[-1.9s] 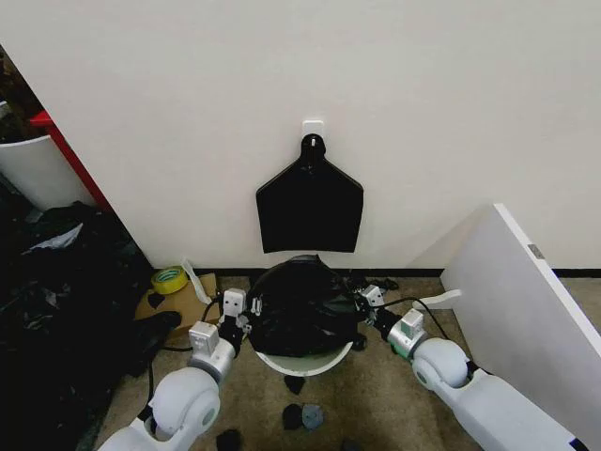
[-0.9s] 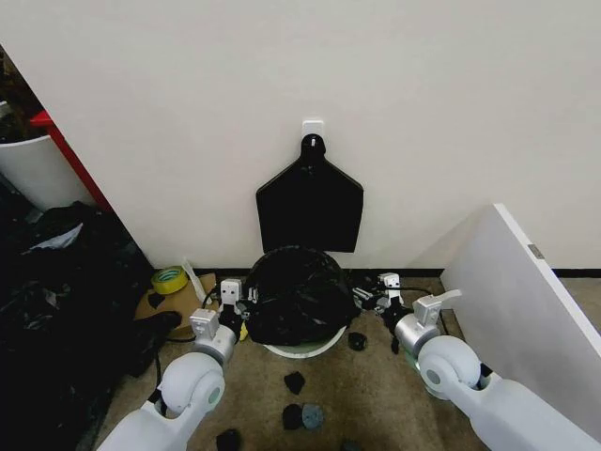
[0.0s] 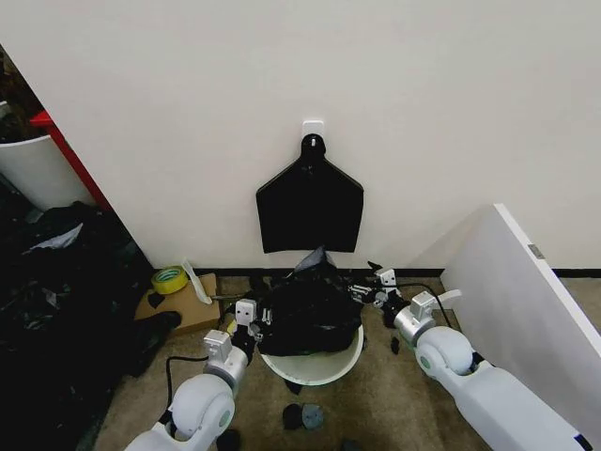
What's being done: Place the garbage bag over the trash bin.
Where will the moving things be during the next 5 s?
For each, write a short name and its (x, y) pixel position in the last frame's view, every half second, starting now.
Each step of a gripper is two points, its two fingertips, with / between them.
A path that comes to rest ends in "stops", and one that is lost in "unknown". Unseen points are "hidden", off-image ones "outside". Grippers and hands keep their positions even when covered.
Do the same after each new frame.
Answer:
black garbage bag: (309, 307) (306, 296) (301, 289) (295, 286) (297, 289) (301, 290) (303, 291) (304, 293) (304, 294) (304, 292) (298, 288)
white trash bin: (310, 327) (306, 307) (301, 298) (295, 294) (297, 296) (300, 298) (302, 300) (303, 302) (304, 302) (304, 299) (300, 293)
robot's left gripper: (274, 295)/(274, 295) (264, 284)/(265, 284) (257, 281)/(257, 281) (252, 278)/(252, 278) (255, 281)/(255, 281) (258, 282)/(258, 282) (259, 283)/(259, 283) (260, 285)/(260, 285) (260, 285)/(260, 285) (261, 284)/(261, 284) (256, 276)/(257, 276)
robot's right gripper: (363, 265)/(336, 277) (367, 263)/(343, 270) (376, 242)/(350, 246) (351, 262)/(320, 284) (325, 294)/(308, 319) (322, 307)/(311, 325) (318, 308)/(304, 324) (315, 310)/(305, 318) (321, 307)/(299, 325) (312, 312)/(307, 316) (301, 312)/(300, 312)

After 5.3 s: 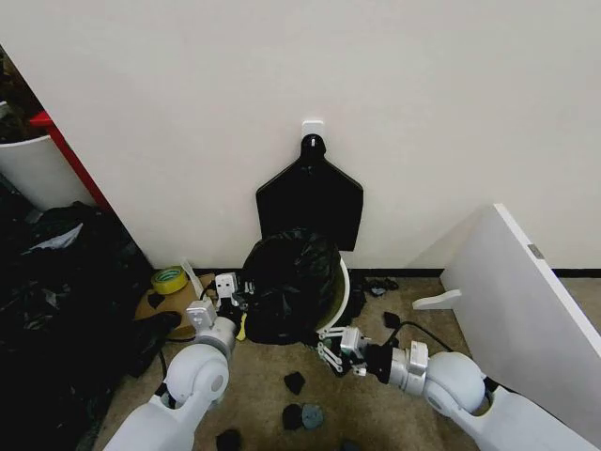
black garbage bag: (291, 287) (294, 291) (297, 292) (301, 288) (301, 280) (302, 283) (301, 287) (297, 296) (296, 303) stops
robot's left gripper: (254, 272)/(254, 272) (252, 274)/(253, 274) (258, 279)/(258, 279) (252, 282)/(252, 282) (261, 279)/(261, 279) (269, 297)/(269, 297) (257, 283)/(257, 283) (254, 284)/(254, 284) (257, 282)/(258, 282) stops
robot's right gripper: (295, 338)/(295, 338) (324, 353)/(324, 353) (335, 327)/(335, 327) (343, 313)/(343, 313) (332, 314)/(332, 314) (333, 294)/(333, 294) (347, 315)/(343, 324) (390, 283)/(384, 311) (360, 255)/(343, 273) (339, 272)/(329, 282) (337, 275)/(337, 275)

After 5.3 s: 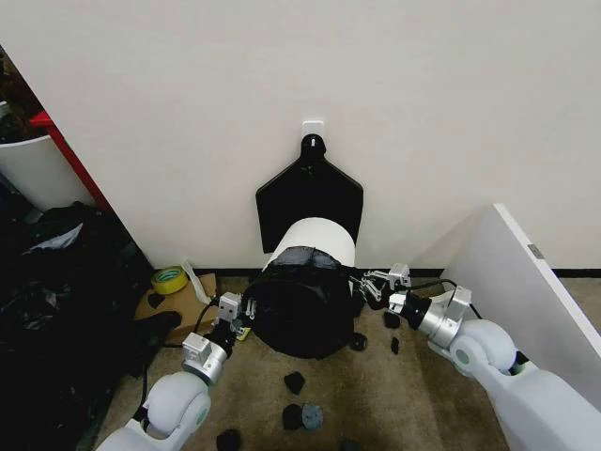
black garbage bag: (300, 304) (306, 306) (304, 294) (309, 313) (312, 314) (315, 317) (321, 330) (321, 331) (320, 332) stops
white trash bin: (304, 287) (311, 296) (303, 289) (310, 312) (313, 312) (316, 315) (321, 328) (321, 329) (320, 330) stops
robot's left gripper: (261, 282)/(261, 282) (267, 290)/(267, 290) (259, 288)/(259, 288) (272, 314)/(272, 314) (270, 314)/(270, 314) (271, 315)/(271, 315) (275, 324)/(275, 324) (275, 325)/(275, 325) (275, 325)/(275, 325) stops
robot's right gripper: (342, 266)/(342, 266) (345, 253)/(345, 254) (393, 230)/(378, 234) (354, 267)/(332, 273) (318, 310)/(318, 311) (316, 303)/(316, 303) (328, 294)/(328, 294) (306, 299)/(306, 299) (331, 304)/(330, 304) (326, 290)/(326, 290) (305, 326)/(305, 326)

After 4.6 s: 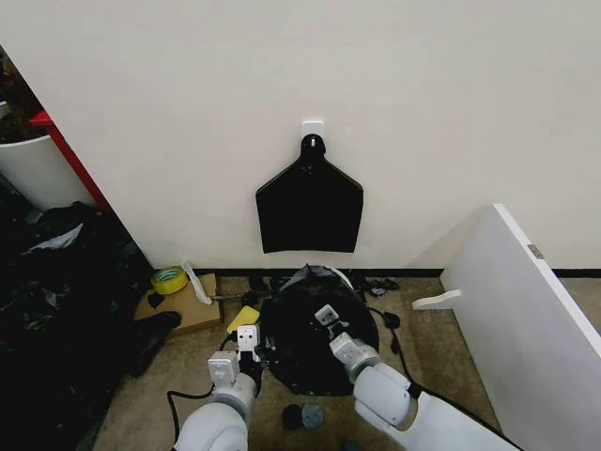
robot's right gripper: (320, 295)/(320, 295) (308, 331)/(308, 331) (330, 324)/(330, 324) (317, 325)/(317, 325) (321, 312)/(321, 312) (302, 307)/(302, 307) (311, 295)/(311, 295) (318, 290)/(318, 290) (308, 314)/(308, 314) (330, 310)/(330, 310) (301, 296)/(293, 301)

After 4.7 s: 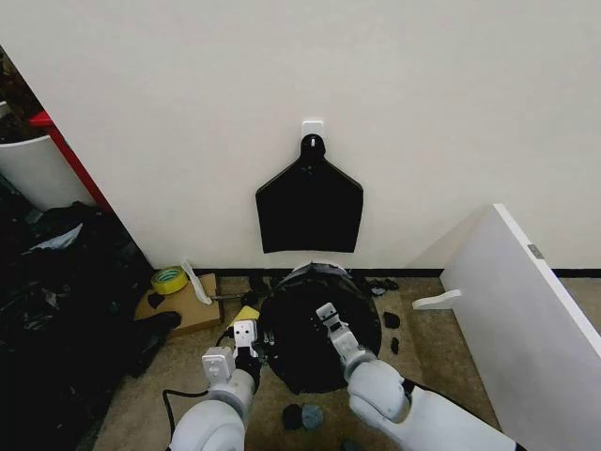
black garbage bag: (319, 329) (314, 318) (291, 300) (265, 279) (259, 274) (264, 277) (269, 280) (295, 303) (293, 300) (294, 307) (296, 312)
white trash bin: (319, 326) (315, 317) (294, 300) (271, 279) (266, 274) (270, 277) (274, 280) (296, 302) (295, 293) (298, 295) (300, 301)
robot's left gripper: (272, 321)/(273, 321) (267, 316)/(267, 316) (255, 313)/(255, 313) (241, 304)/(241, 304) (242, 302)/(242, 302) (245, 305)/(245, 305) (244, 306)/(244, 306) (264, 320)/(264, 320) (250, 286)/(250, 286) (256, 288)/(256, 288) (259, 291)/(259, 291)
robot's right gripper: (323, 302)/(323, 303) (280, 298)/(267, 315) (315, 266)/(284, 306) (312, 294)/(294, 340) (328, 274)/(302, 304) (333, 261)/(305, 288) (346, 260)/(318, 287) (372, 282)/(362, 317) (400, 226)/(381, 251) (359, 243)/(339, 273) (367, 240)/(343, 267)

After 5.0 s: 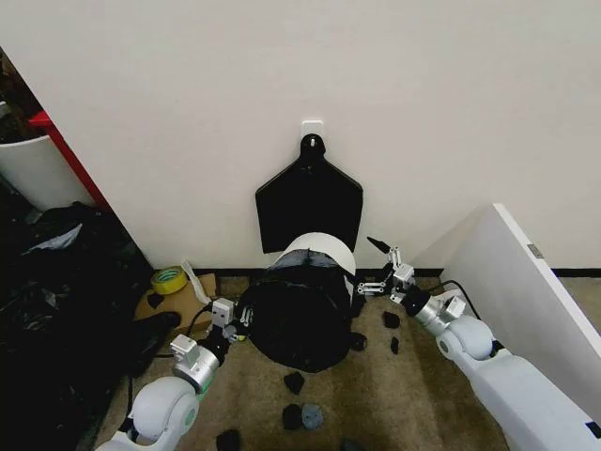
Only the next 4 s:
black garbage bag: (296, 312) (288, 301) (289, 328) (290, 348) (293, 338) (297, 328) stops
white trash bin: (300, 301) (291, 295) (290, 326) (290, 349) (293, 341) (296, 333) stops
robot's left gripper: (259, 291)/(259, 291) (252, 294)/(252, 294) (254, 347)/(254, 347) (248, 367)/(256, 363) (236, 355)/(261, 343) (216, 321)/(251, 309) (200, 249)/(244, 251) (196, 248)/(237, 248) (192, 255)/(232, 253)
robot's right gripper: (367, 240)/(343, 267) (376, 228)/(354, 255) (345, 239)/(315, 275) (338, 254)/(309, 291) (339, 254)/(311, 291) (361, 242)/(327, 267) (430, 223)/(390, 229) (445, 235)/(405, 240) (436, 240)/(396, 246)

